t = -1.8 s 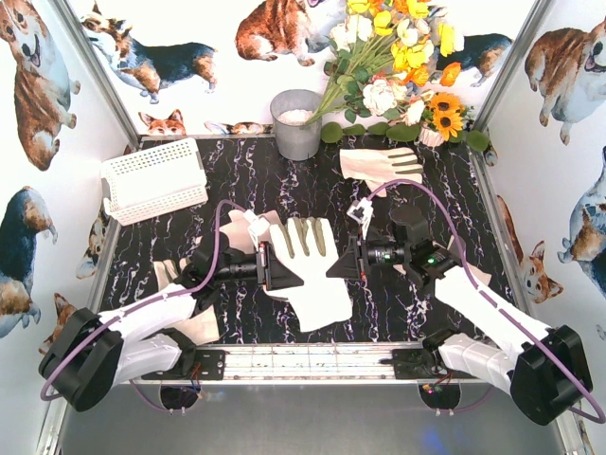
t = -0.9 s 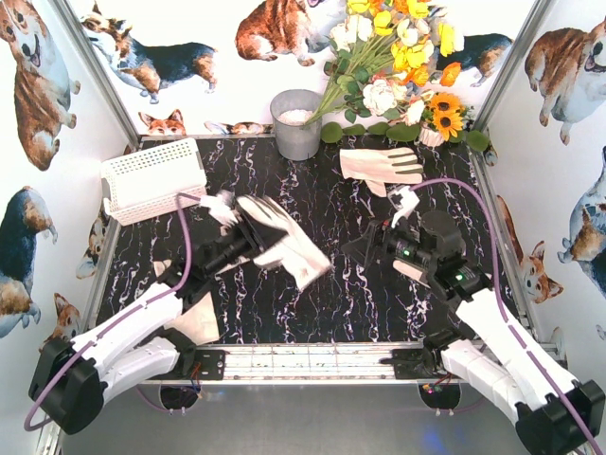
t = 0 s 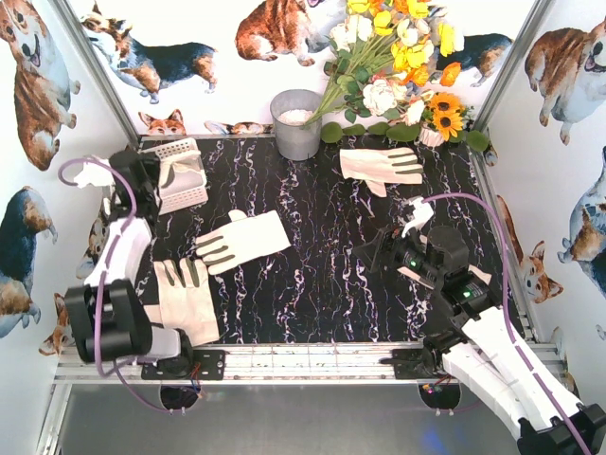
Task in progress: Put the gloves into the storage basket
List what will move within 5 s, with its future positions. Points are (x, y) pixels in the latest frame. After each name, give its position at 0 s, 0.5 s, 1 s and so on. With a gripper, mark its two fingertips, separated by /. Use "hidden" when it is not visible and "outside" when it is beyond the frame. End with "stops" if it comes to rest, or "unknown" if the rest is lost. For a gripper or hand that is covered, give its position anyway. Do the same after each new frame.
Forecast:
stacked pair of cream work gloves: (167, 173) (165, 174) (163, 174) (162, 177) (160, 182) (159, 187) stops
cream work glove with grey band: (243, 242) (243, 242) (243, 242) (243, 242) (243, 242) (243, 242) (243, 242) (243, 242) (243, 242) (252, 244) (275, 264)
robot's left gripper: (151, 159)/(151, 153) (140, 153)/(141, 147) (150, 164)/(150, 158) (155, 169)/(155, 164) (156, 185)/(158, 164) (141, 194)/(146, 165) (136, 187)/(150, 159) (188, 220)/(218, 210) (209, 229)/(235, 224) (240, 227)/(254, 226) (290, 248)/(300, 254)
robot's right gripper: (354, 248)/(375, 241) (353, 251)/(375, 243) (352, 252)/(373, 245) (349, 254)/(369, 246) (349, 254)/(369, 246) (350, 252)/(370, 244) (354, 248)/(376, 241) (349, 236)/(370, 233) (322, 244)/(337, 244) (323, 247)/(337, 247) (352, 250)/(368, 252)

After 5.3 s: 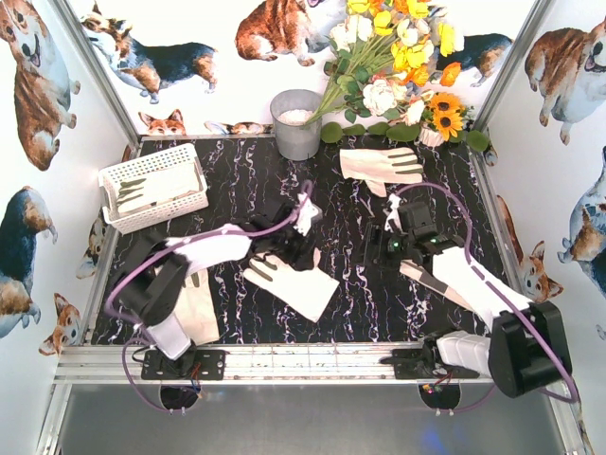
cream work glove with grey band: (293, 282) (294, 281) (299, 278) (298, 276) (318, 268) (339, 259) (335, 264) (326, 271) (320, 276) (313, 281) (306, 287)
robot's left gripper: (302, 256)/(313, 266) (264, 274)/(281, 274) (270, 277)/(281, 275) (264, 276)/(282, 273) (230, 246)/(258, 237) (230, 259)/(257, 249) (231, 261)/(257, 250) (251, 270)/(276, 261) (290, 263)/(319, 258) (304, 269)/(319, 266) (301, 277)/(302, 277)
robot's right gripper: (351, 262)/(366, 266) (329, 277)/(341, 279) (316, 271)/(325, 273) (315, 270)/(315, 270) (368, 231)/(368, 230) (356, 256)/(356, 256) (316, 289)/(320, 286) (302, 275)/(321, 264) (342, 256)/(360, 258) (339, 269)/(348, 270) (340, 270)/(341, 270)

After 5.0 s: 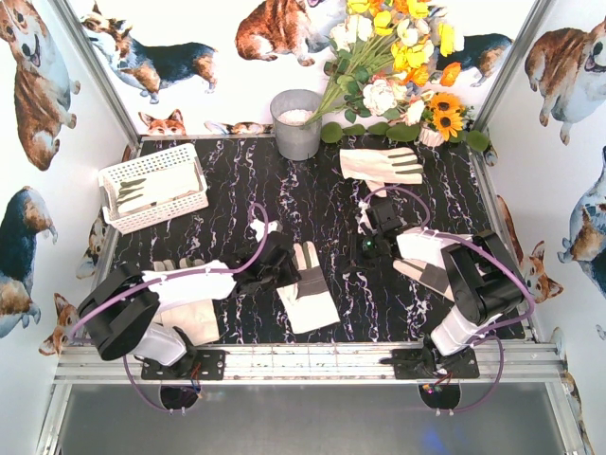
cream work glove with grey band: (306, 287) (305, 287) (305, 286) (316, 284) (326, 282) (330, 282) stops
robot's left gripper: (300, 278)/(301, 277) (299, 278)/(299, 278) (295, 276)/(295, 276) (272, 295)/(272, 295) (290, 286)/(290, 286) (272, 284)/(292, 282) (246, 269)/(275, 265) (189, 257)/(219, 245) (170, 243)/(202, 235) stops
robot's right gripper: (339, 270)/(341, 270) (317, 270)/(323, 271) (316, 270)/(316, 270) (326, 269)/(326, 269) (349, 270)/(349, 270) (354, 271)/(359, 271) (356, 254)/(370, 256) (404, 232)/(424, 240) (404, 216)/(422, 224) (377, 190)/(393, 192) (373, 192)/(384, 191)

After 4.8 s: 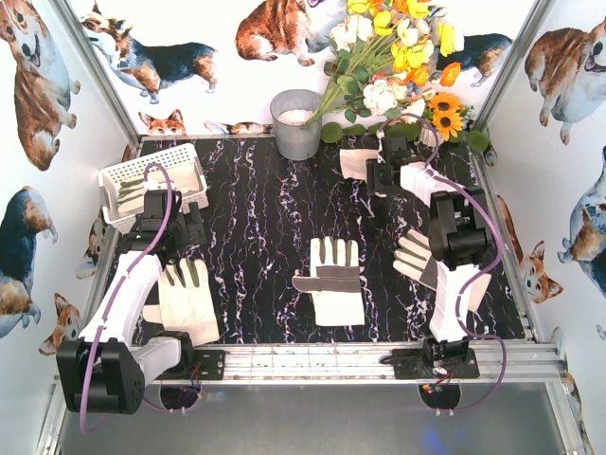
cream work glove with grey band: (442, 269) (442, 269) (442, 269) (442, 269) (438, 270) (416, 258) (403, 245) (402, 244) (402, 244) (402, 238) (370, 240)
robot's left gripper: (166, 241)/(199, 234) (166, 241)/(198, 233) (167, 241)/(199, 233) (167, 238)/(199, 230) (169, 240)/(201, 232) (168, 240)/(200, 232) (167, 239)/(199, 231) (166, 239)/(199, 231) (166, 239)/(198, 230) (177, 232)/(208, 227) (258, 230)/(284, 226)
robot's right gripper: (371, 192)/(386, 191) (377, 194)/(379, 194) (375, 219)/(375, 219) (398, 222)/(408, 224) (398, 255)/(408, 260) (369, 233)/(377, 238) (370, 214)/(381, 220) (429, 225)/(442, 235) (425, 239)/(431, 244) (423, 226)/(423, 226) (383, 215)/(383, 215)

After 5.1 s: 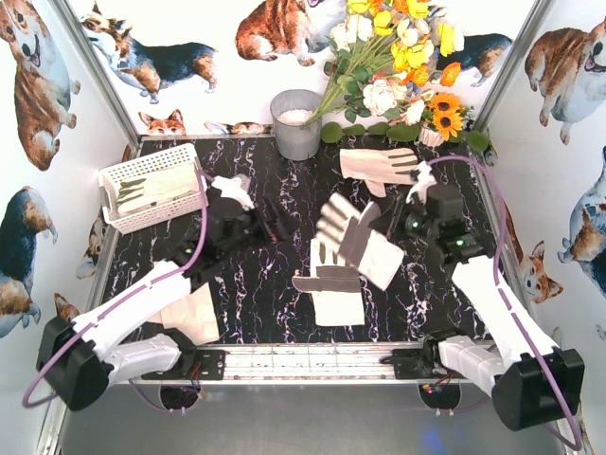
cream work glove with grey band: (359, 241) (347, 248) (345, 249) (345, 256) (345, 253) (341, 248) (325, 264) (313, 274) (310, 277) (310, 275) (315, 266)
robot's left gripper: (278, 229)/(301, 222) (328, 229)/(343, 211) (343, 234)/(354, 208) (347, 238)/(355, 218) (351, 237)/(353, 232) (352, 236)/(352, 236) (301, 266)/(301, 266) (289, 277)/(294, 273) (283, 282)/(290, 277) (280, 284)/(281, 284) (285, 272)/(285, 272)
robot's right gripper: (371, 223)/(371, 223) (353, 233)/(353, 233) (348, 239)/(348, 239) (350, 244)/(350, 244) (348, 245)/(348, 245) (342, 253)/(353, 242) (337, 249)/(351, 243) (328, 268)/(335, 269) (325, 273)/(332, 274) (328, 277)/(328, 277) (340, 264)/(340, 264)

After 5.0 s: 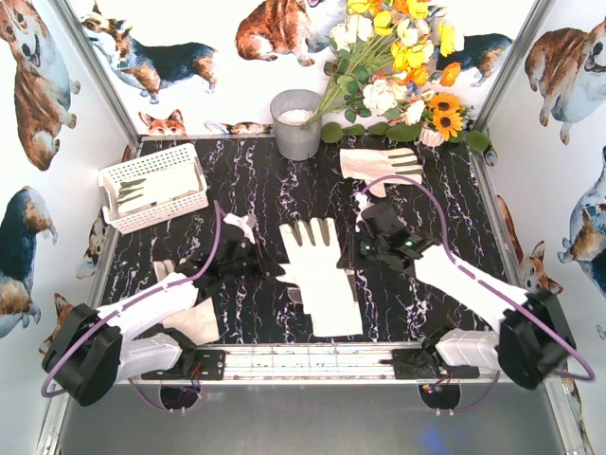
cream work glove with grey band: (330, 291) (330, 291) (330, 291) (331, 291) (331, 291) (318, 293) stops
cream work glove with grey band: (315, 265) (321, 275) (328, 284) (331, 288) (332, 289) stops
robot's left gripper: (285, 272)/(285, 272) (301, 285)/(301, 285) (298, 287)/(298, 287) (298, 292)/(298, 292) (297, 293)/(298, 293) (276, 282)/(291, 281) (283, 296)/(294, 295) (288, 299)/(294, 297) (279, 293)/(287, 291) (289, 293)/(293, 292) (294, 294)/(295, 293)
robot's right gripper: (340, 264)/(340, 264) (361, 286)/(361, 286) (356, 289)/(356, 289) (355, 290)/(355, 290) (355, 293)/(355, 293) (357, 283)/(371, 283) (356, 296)/(366, 298) (353, 298)/(359, 299) stops

